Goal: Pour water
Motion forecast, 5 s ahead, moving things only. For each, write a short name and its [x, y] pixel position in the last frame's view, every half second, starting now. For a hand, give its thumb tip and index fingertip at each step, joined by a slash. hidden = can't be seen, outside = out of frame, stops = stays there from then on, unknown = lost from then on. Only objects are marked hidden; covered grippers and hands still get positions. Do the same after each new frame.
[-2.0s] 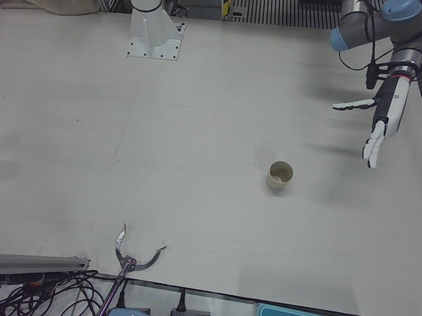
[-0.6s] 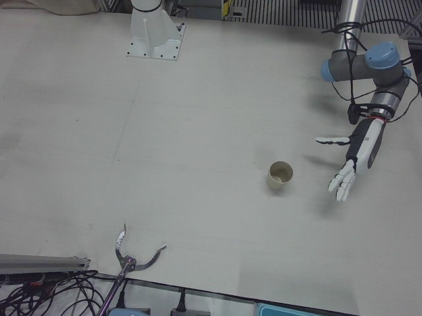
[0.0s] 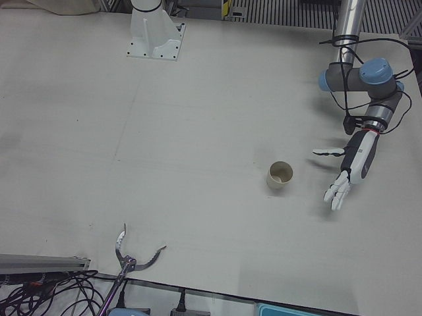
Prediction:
right robot hand: [313, 151]/[324, 201] [306, 152]/[317, 204] [299, 153]/[310, 206] [288, 152]/[298, 205] [278, 154]/[288, 204] [272, 159]/[280, 204] [270, 160]/[276, 203] [269, 161]/[273, 202] [269, 161]/[269, 185] [270, 160]/[270, 181] [270, 160]/[273, 180]

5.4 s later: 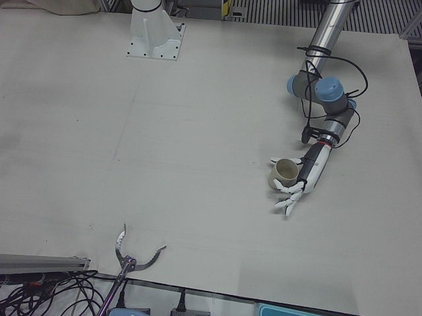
beige cup: [284, 174] [287, 168] [291, 162] [295, 156] [300, 155] [305, 154] [309, 154] [309, 154] [309, 155] [308, 154] [300, 148]
right robot hand: [271, 159]/[274, 180] [275, 155]/[277, 174] [278, 151]/[280, 167] [282, 147]/[284, 162] [286, 146]/[289, 162] [291, 146]/[293, 161] [294, 145]/[297, 160] [294, 146]/[297, 161] [294, 146]/[297, 161] [294, 145]/[296, 160] [289, 139]/[288, 155]

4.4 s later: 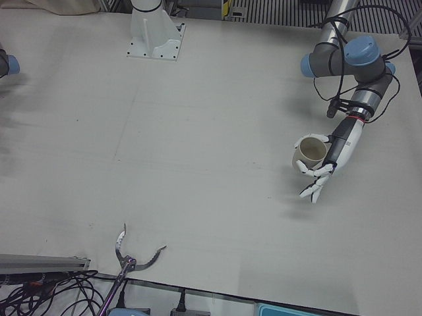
beige cup: [309, 155] [302, 149] [294, 144] [286, 138] [291, 139] [296, 140] [298, 140] [300, 140] [301, 140] [300, 140] [264, 142]
right robot hand: [295, 146]/[297, 161] [289, 140]/[289, 156] [284, 133]/[281, 150] [279, 127]/[273, 144] [283, 127]/[277, 146] [288, 128]/[281, 147] [290, 128]/[284, 147] [291, 128]/[285, 147] [292, 128]/[285, 147] [291, 128]/[284, 147] [258, 130]/[249, 148]

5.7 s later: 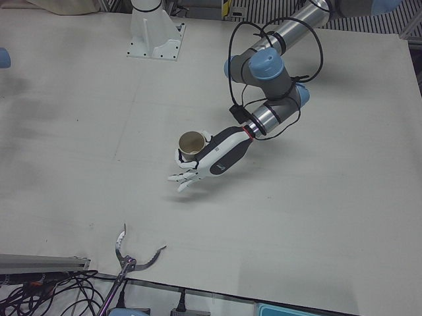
beige cup: [192, 147] [158, 134] [131, 122] [117, 113] [106, 106] [103, 104] [117, 114] [134, 124] [153, 135] [197, 139] [241, 144]
white paper cup: hidden hidden hidden hidden [11, 90] [39, 76] hidden hidden hidden hidden hidden
right robot hand: [191, 134]/[178, 150] [157, 123]/[144, 136] [131, 112]/[118, 124] [118, 103]/[104, 115] [107, 96]/[93, 109] [104, 94]/[89, 107] [118, 103]/[103, 117] [134, 113]/[120, 128] [152, 123]/[138, 138] [194, 127]/[182, 144] [235, 132]/[226, 150]
left robot hand: outside outside outside outside [11, 79]/[29, 98] [41, 67]/[59, 86] outside outside outside outside outside

